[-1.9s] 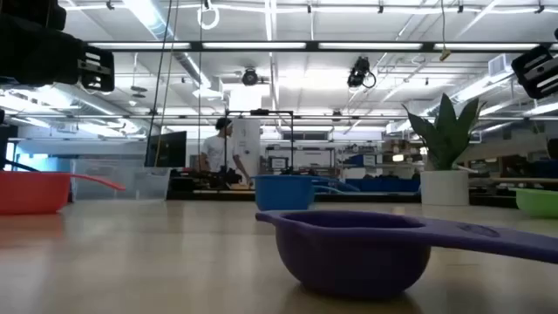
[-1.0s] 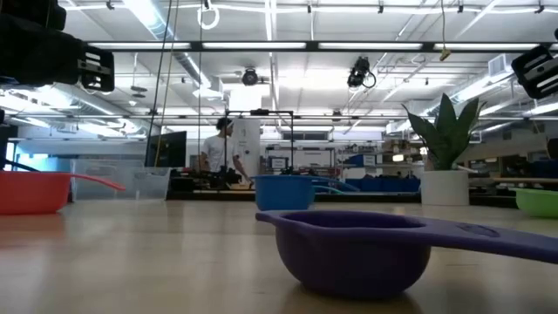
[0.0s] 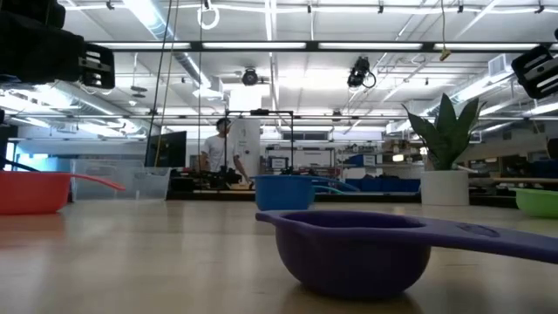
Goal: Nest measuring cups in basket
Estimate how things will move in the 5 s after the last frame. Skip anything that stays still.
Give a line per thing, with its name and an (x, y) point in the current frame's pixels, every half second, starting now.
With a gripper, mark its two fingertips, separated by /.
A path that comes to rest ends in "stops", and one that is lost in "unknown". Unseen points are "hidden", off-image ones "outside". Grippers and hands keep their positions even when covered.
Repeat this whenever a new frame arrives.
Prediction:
robot's left gripper: (82, 44)/(79, 43) (115, 59)/(113, 59) (120, 62)/(119, 62) (131, 69)/(129, 68) (134, 54)/(133, 54) (123, 15)/(122, 14) (135, 4)/(134, 2) outside outside outside outside

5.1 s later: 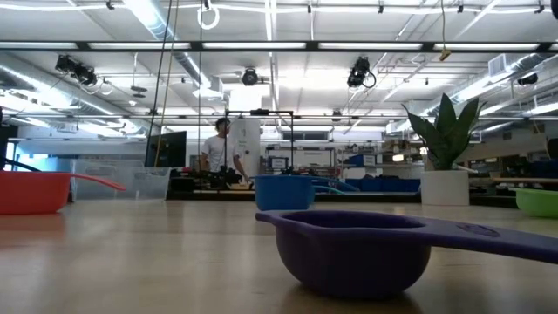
orange measuring cup: hidden hidden (556, 183) (480, 178) (475, 174) (459, 188) stops
robot's left gripper: outside outside outside outside outside outside outside outside (168, 1)/(168, 1) (237, 11)/(237, 5) (261, 90)/(262, 83)
robot's right gripper: outside outside outside (423, 197)/(422, 197) (443, 214)/(436, 215) (422, 158)/(408, 166) (349, 57)/(341, 70) (318, 5)/(314, 17) outside outside outside

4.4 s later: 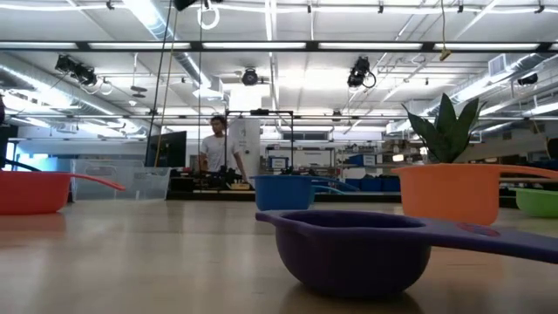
blue measuring cup: (289, 191) (289, 191) (289, 191) (289, 191) (289, 191) (298, 160) (317, 106) (355, 59) (404, 70) (445, 94) (448, 133)
robot's left gripper: (225, 3)/outside (258, 72)/(259, 63) (283, 149)/(286, 144) (299, 170)/(303, 166) (290, 180)/(294, 179) (288, 204)/(289, 205) (331, 95)/(331, 94) (360, 47)/(360, 46) (434, 61)/(435, 60) (444, 102)/(444, 101) (452, 160)/(452, 160)

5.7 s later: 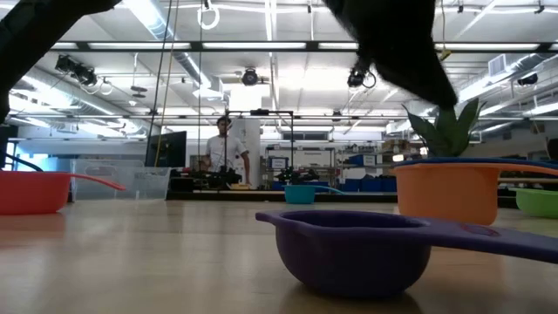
orange measuring cup: (453, 191) (453, 191) (453, 191) (453, 191) (453, 191) (453, 191) (453, 191) (453, 191) (447, 191) (439, 190) (436, 190)
blue measuring cup: (454, 181) (454, 181) (454, 181) (454, 181) (454, 181) (454, 181) (454, 181) (454, 181) (449, 181) (442, 180) (439, 180)
robot's left gripper: (452, 101)/(454, 95) (368, 16)/outside outside outside (296, 78)/(299, 57) (339, 129)/(356, 111) (351, 171)/(370, 159) (369, 183)/(390, 172) (390, 209)/(412, 196) (361, 213)/(380, 202) (247, 116)/(257, 101)
robot's right gripper: outside outside outside outside/(464, 11) (506, 82)/(507, 92) (514, 141)/(516, 149) (509, 170)/(511, 180) (513, 195)/(513, 205) (497, 207)/(495, 222) (504, 171)/(497, 189) (478, 28)/(464, 56)

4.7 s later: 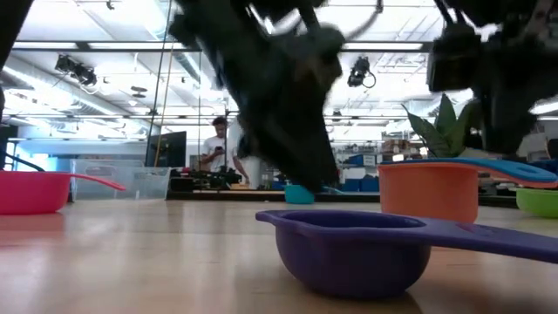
red measuring cup: (35, 192) (35, 192) (35, 192) (35, 192) (35, 192) (35, 192) (33, 192) (38, 175) (158, 109) (293, 53) (383, 44)
robot's left gripper: (320, 186)/(334, 176) (184, 100)/(193, 88) (88, 96)/(101, 98) (105, 91)/(108, 85) (97, 92)/(104, 88) (21, 149)/(36, 156) (2, 189)/(13, 198) (26, 194)/(27, 195) (172, 88)/(172, 87) (306, 35)/(305, 32) (363, 57)/(361, 56)
robot's right gripper: (499, 126)/(491, 147) outside/(440, 2) outside outside outside outside outside outside outside outside outside

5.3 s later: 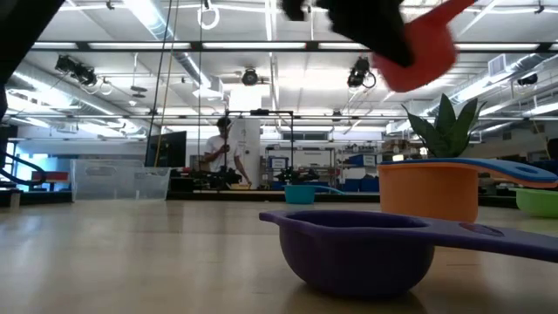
red measuring cup: (418, 50) (424, 87) (430, 125) (435, 140) (434, 167) (434, 172) stops
robot's left gripper: (412, 63)/(411, 64) (425, 118)/(423, 118) (415, 148)/(410, 150) (420, 129)/(412, 132) (393, 115)/(387, 118) (335, 120)/(339, 114) (319, 120)/(323, 115) (306, 119)/(307, 119) (314, 181)/(314, 181) (398, 172)/(398, 172) (414, 169)/(414, 169)
robot's right gripper: outside outside outside outside outside outside (509, 35)/(501, 49) (511, 89)/(511, 89) (519, 137)/(519, 137) (512, 177)/(512, 177) (515, 200)/(515, 200)

